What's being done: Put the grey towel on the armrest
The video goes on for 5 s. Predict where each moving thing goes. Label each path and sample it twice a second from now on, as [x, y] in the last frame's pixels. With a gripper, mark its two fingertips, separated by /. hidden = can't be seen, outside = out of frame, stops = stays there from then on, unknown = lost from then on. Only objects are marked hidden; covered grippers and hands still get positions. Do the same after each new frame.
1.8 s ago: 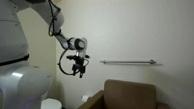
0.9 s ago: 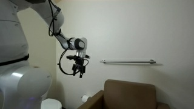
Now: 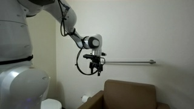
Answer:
gripper: [99, 76]/[92, 73] [110, 82]/[104, 79] [111, 82]/[104, 79] [112, 94]/[106, 91] [117, 108]/[109, 104] outside outside outside outside outside outside

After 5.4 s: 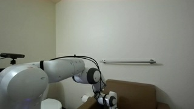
gripper: outside outside outside outside outside outside outside outside outside [108, 107]/[107, 107] [105, 106]/[104, 106]

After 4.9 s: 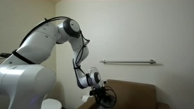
grey towel: [106, 105] [101, 101] [97, 96] [94, 96] [92, 101] stops
gripper: [106, 107]/[105, 107] [99, 97]/[99, 97] [95, 89]/[95, 89] [90, 89]/[90, 89] [89, 97]/[89, 97] [90, 99]/[90, 99] [91, 99]/[91, 99] [91, 99]/[91, 99] [92, 98]/[90, 99] [93, 96]/[87, 98] [93, 94]/[87, 98]

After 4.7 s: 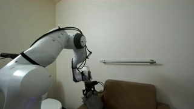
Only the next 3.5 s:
gripper: [93, 95]/[87, 98] [93, 94]/[87, 97] [94, 92]/[87, 95] [95, 92]/[88, 95] [95, 94]/[86, 95] [97, 96]/[87, 97] [101, 97]/[91, 97] [107, 98]/[95, 97]

